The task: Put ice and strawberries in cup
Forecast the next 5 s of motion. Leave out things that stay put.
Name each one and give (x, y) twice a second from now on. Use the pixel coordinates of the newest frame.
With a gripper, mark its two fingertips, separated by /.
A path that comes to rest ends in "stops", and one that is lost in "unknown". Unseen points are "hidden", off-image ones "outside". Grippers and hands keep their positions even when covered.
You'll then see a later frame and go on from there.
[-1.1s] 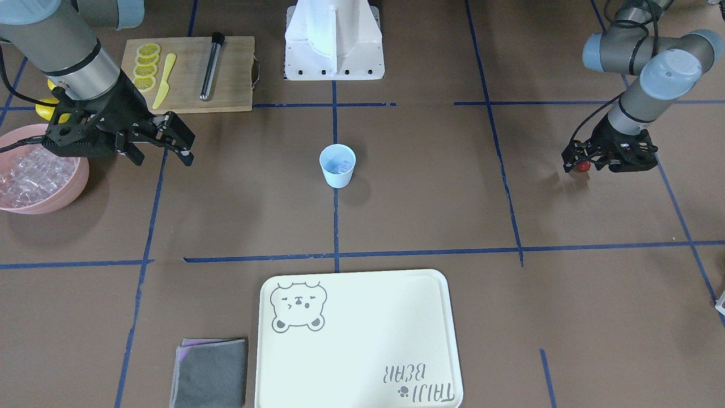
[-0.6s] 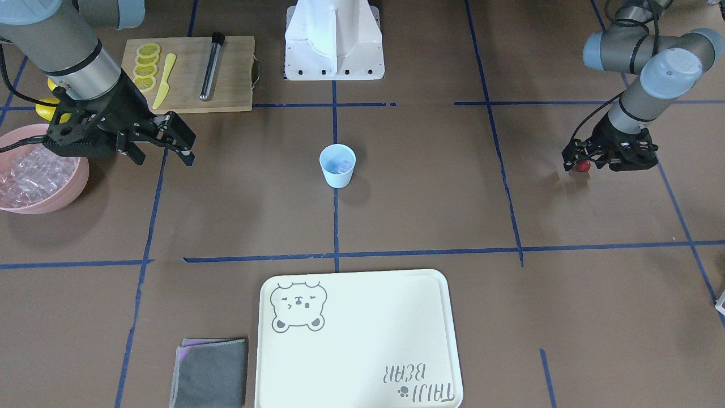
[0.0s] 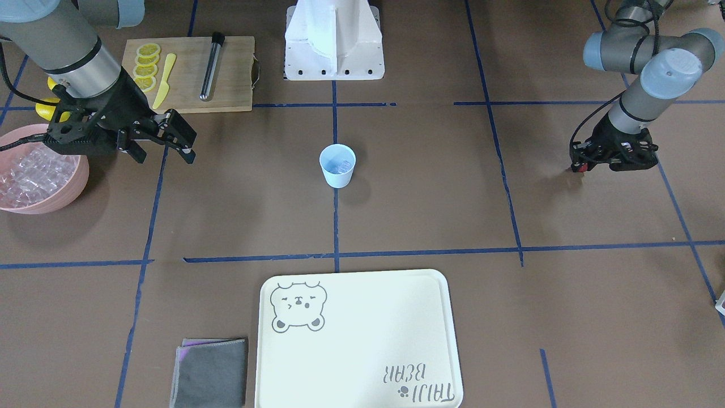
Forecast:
red strawberry: (582, 165) (548, 165) (489, 163) (382, 154) (339, 164) (335, 173) stops
left gripper: (143, 160)/(190, 161) (136, 156)/(184, 155) (128, 153)/(177, 152) (119, 152)/(167, 153) (116, 152)/(163, 153) outside outside outside outside outside outside
right gripper: (575, 170)/(589, 169) (540, 169)/(553, 169) (481, 165)/(494, 166) (373, 157)/(387, 158) (330, 153)/(356, 155) (368, 159)/(403, 162) (446, 173)/(483, 175) (592, 160)/(641, 166) outside outside outside

